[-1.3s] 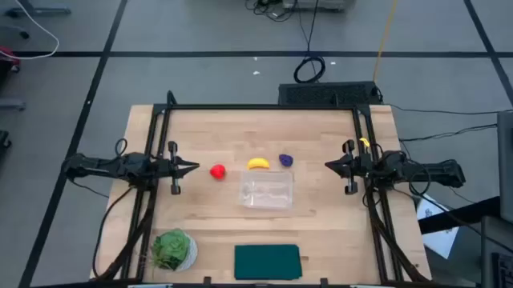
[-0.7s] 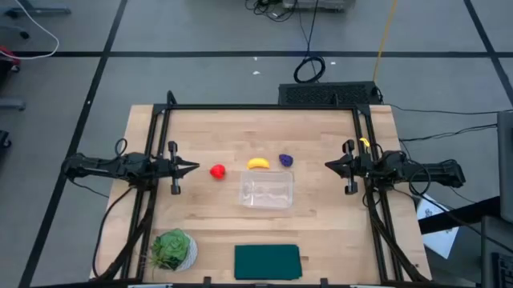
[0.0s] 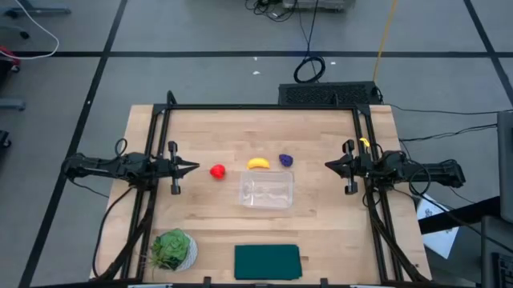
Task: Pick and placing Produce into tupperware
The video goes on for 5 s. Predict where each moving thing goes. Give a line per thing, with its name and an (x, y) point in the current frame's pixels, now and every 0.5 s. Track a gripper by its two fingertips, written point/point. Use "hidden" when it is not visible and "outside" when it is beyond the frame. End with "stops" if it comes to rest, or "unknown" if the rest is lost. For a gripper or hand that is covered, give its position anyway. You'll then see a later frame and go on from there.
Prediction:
robot's left gripper: (199, 165)/(199, 166) (199, 165)/(199, 166) (199, 165)/(199, 166) (199, 165)/(199, 166) (197, 162)/(198, 163) (196, 160)/(196, 162) (196, 157)/(197, 158) (197, 157)/(197, 159) (195, 152)/(196, 154) (191, 147)/(191, 148) (195, 145)/(196, 147)

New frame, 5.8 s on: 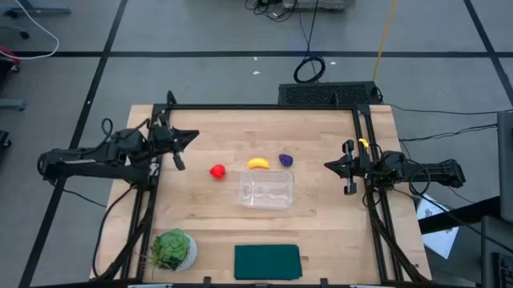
robot's left gripper: (200, 131)/(200, 132) (204, 122)/(205, 124) (209, 107)/(209, 109) (220, 104)/(220, 106) (223, 110)/(223, 111) (222, 124)/(222, 125) (220, 138)/(220, 139) (222, 146)/(222, 146) (222, 150)/(222, 151) (217, 158)/(217, 159) (219, 168)/(219, 168)

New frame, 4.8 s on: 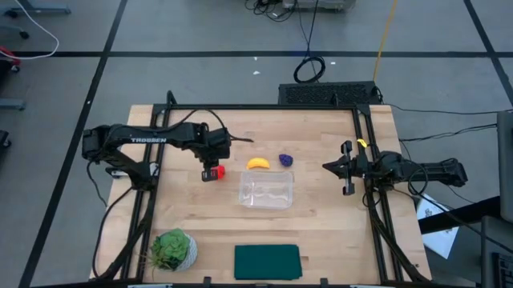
red toy strawberry: (217, 171) (217, 171) (217, 171) (217, 171) (217, 171) (217, 171) (217, 171) (217, 171) (215, 171) (217, 168) (219, 160)
robot's left gripper: (218, 164)/(218, 165) (219, 169)/(219, 170) (219, 169)/(219, 171) (218, 165)/(218, 172) (217, 160)/(217, 176) (218, 162)/(218, 178) (221, 165)/(221, 180) (220, 165)/(219, 180) (218, 166)/(217, 179) (223, 162)/(221, 175) (224, 152)/(222, 166)

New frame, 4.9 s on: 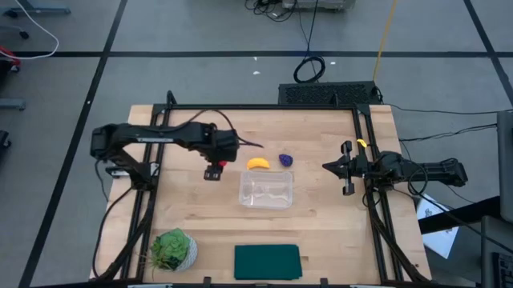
red toy strawberry: (219, 162) (218, 156) (218, 153) (217, 151) (214, 148) (212, 147) (216, 152) (220, 157) (228, 159) (239, 160) (250, 158)
robot's left gripper: (224, 154)/(222, 167) (223, 149)/(222, 163) (224, 145)/(223, 160) (222, 141)/(220, 156) (224, 142)/(222, 158) (217, 145)/(214, 161) (226, 153)/(223, 169) (229, 151)/(227, 167) (238, 152)/(236, 169) (249, 154)/(247, 170) (258, 149)/(256, 166)

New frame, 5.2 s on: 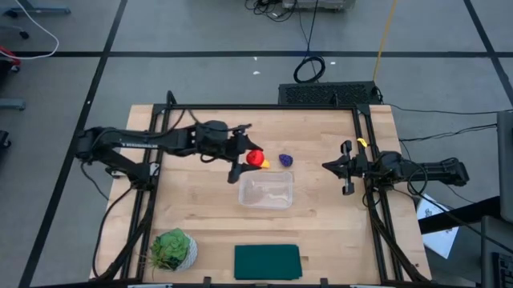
red toy strawberry: (255, 158) (265, 165) (263, 170) (262, 175) (262, 178) (262, 181) (260, 183) (258, 185) stops
robot's left gripper: (263, 152)/(262, 168) (271, 160)/(269, 175) (268, 167)/(267, 180) (266, 171)/(265, 185) (267, 172)/(265, 186) (268, 175)/(266, 189) (263, 177)/(262, 190) (262, 181)/(260, 194) stops

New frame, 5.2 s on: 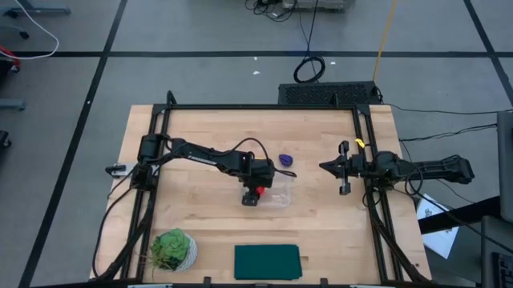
robot's left gripper: (263, 182)/(260, 197) (263, 182)/(260, 198) (265, 180)/(261, 196) (262, 176)/(258, 192) (261, 176)/(257, 190) (258, 182)/(257, 184) (250, 175)/(250, 176) (245, 153)/(245, 153) (238, 154)/(238, 155) (228, 148)/(228, 149) (227, 151)/(227, 152)

